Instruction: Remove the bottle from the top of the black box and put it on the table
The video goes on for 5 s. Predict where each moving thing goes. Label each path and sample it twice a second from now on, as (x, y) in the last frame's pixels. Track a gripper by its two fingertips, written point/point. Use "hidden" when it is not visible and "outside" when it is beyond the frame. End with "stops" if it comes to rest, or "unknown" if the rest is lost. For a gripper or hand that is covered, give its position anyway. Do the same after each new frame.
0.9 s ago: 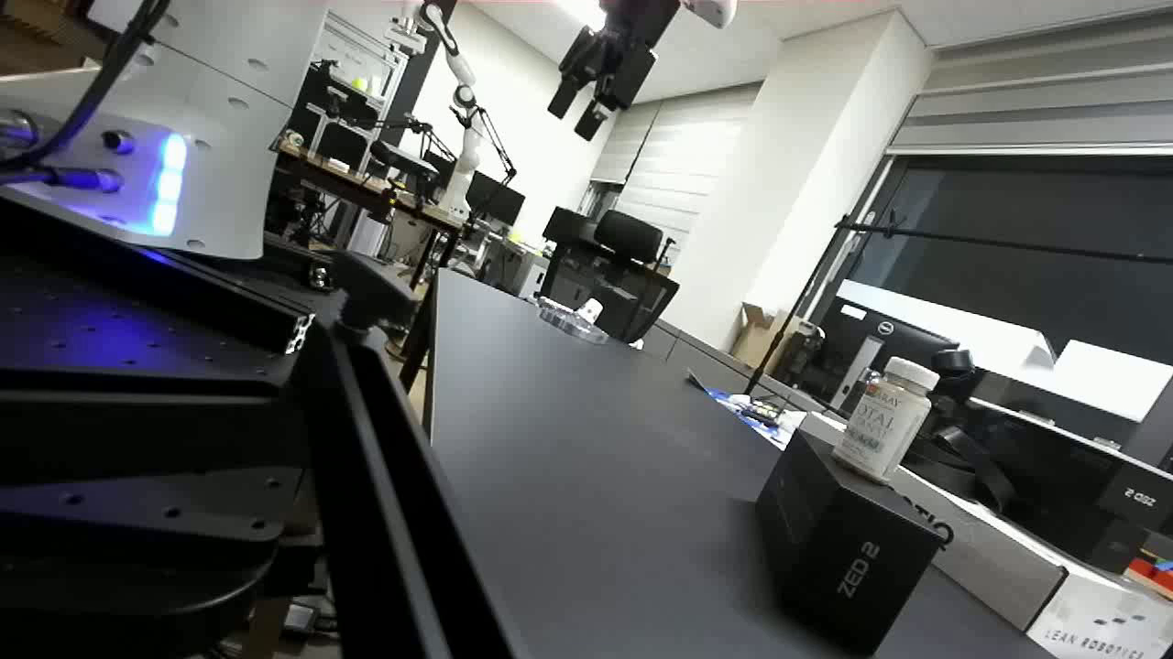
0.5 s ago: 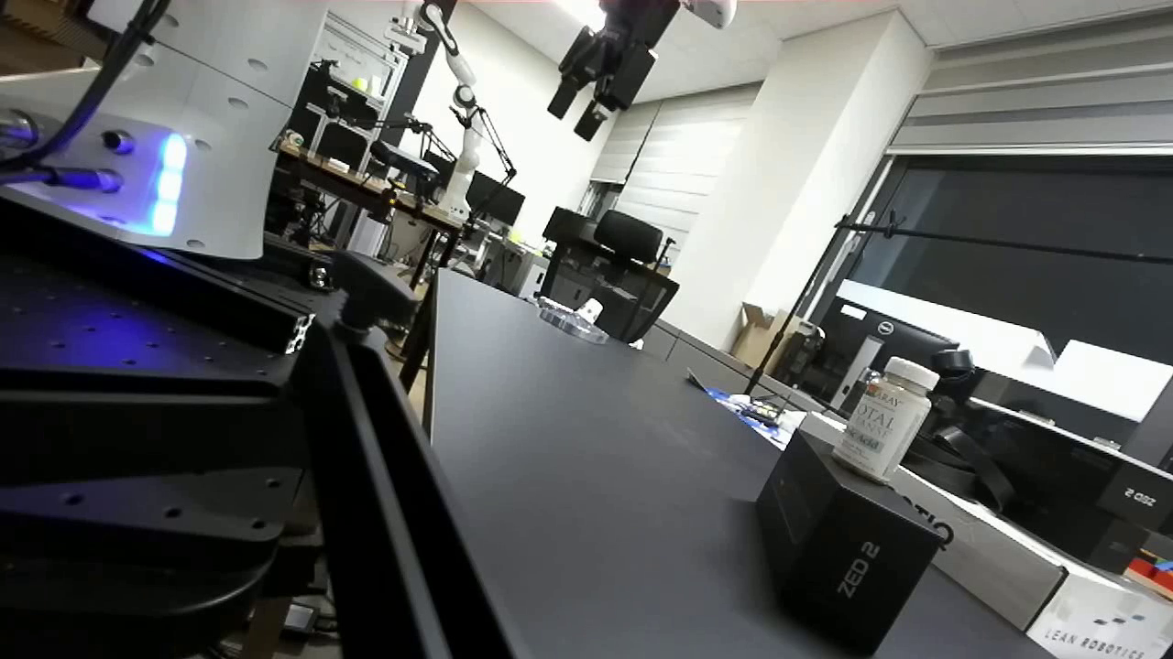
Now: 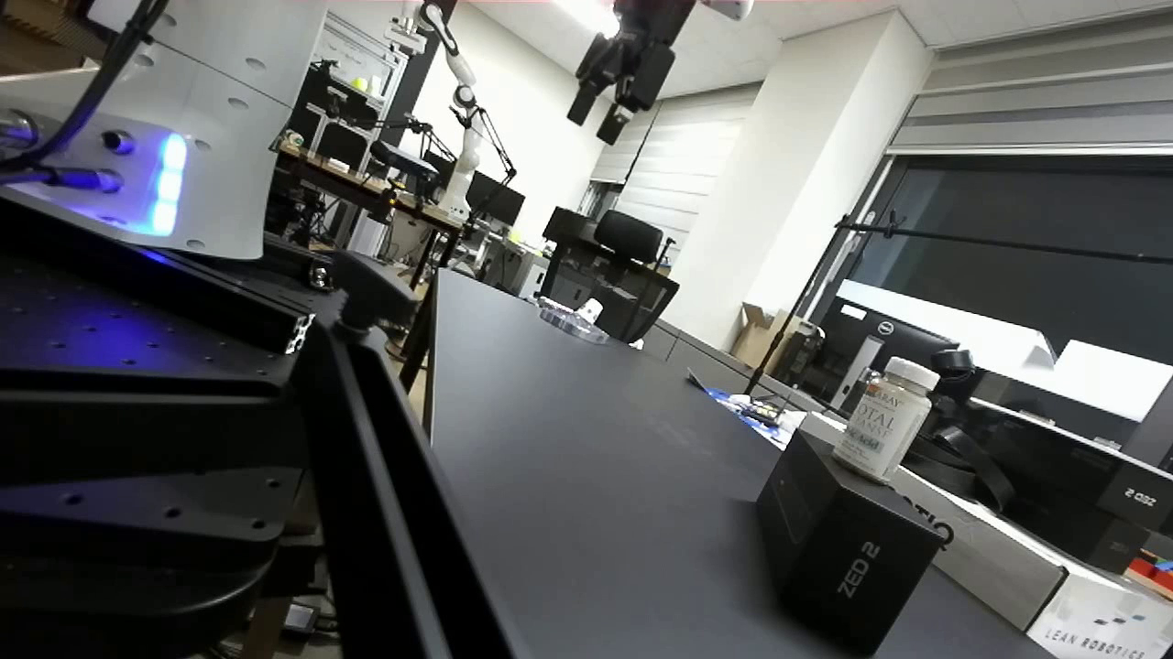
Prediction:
white supplement bottle: (885, 421) (885, 421) (885, 421) (885, 421) (885, 421) (885, 421) (885, 421) (885, 421) (883, 419) (864, 382) (892, 337)
black robot gripper: (575, 121)/(607, 141) (742, 141)/(787, 146) (863, 163)/(923, 153) (980, 185)/(1056, 161) (979, 247)/(1055, 238) (970, 312)/(1044, 320) (937, 370)/(1004, 392) (892, 390)/(949, 417) (885, 381)/(924, 410) (870, 345)/(900, 376) (899, 299)/(928, 333)

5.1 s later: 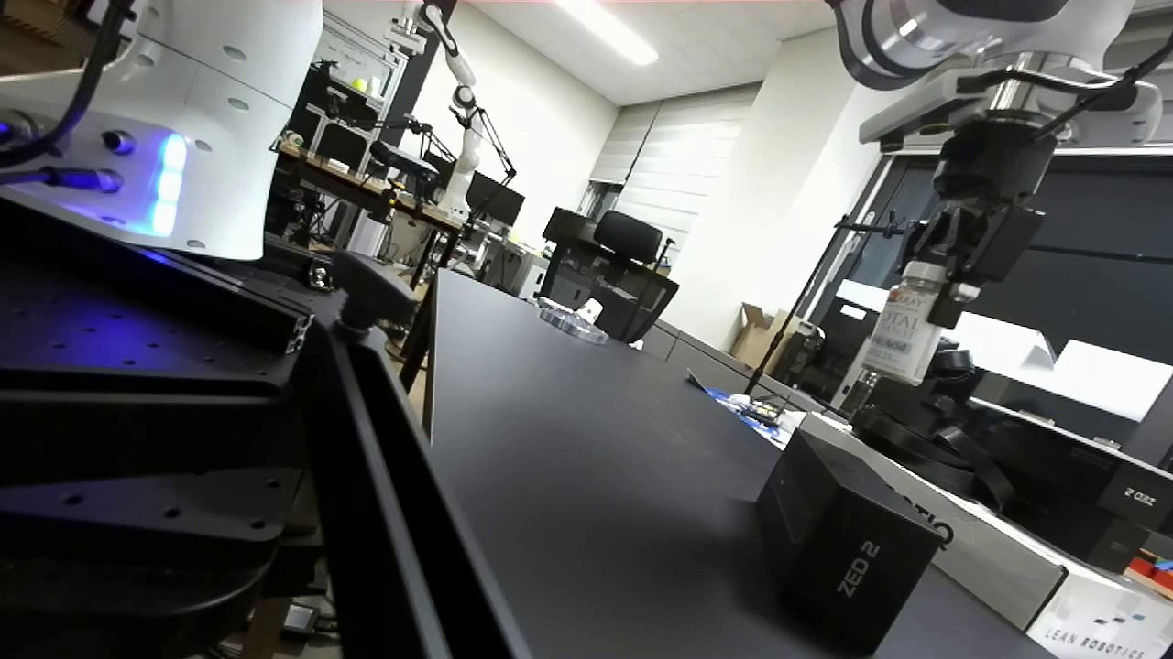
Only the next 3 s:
white supplement bottle: (905, 324) (1055, 291) (1084, 291) (1082, 354) (1068, 452) (1026, 545) (997, 597)
black robot gripper: (913, 286)/(942, 320) (1054, 246)/(1109, 283) (1082, 245)/(1142, 285) (1079, 311)/(1137, 351) (1068, 406)/(1123, 454) (1032, 494)/(1079, 551) (1004, 547)/(1043, 611)

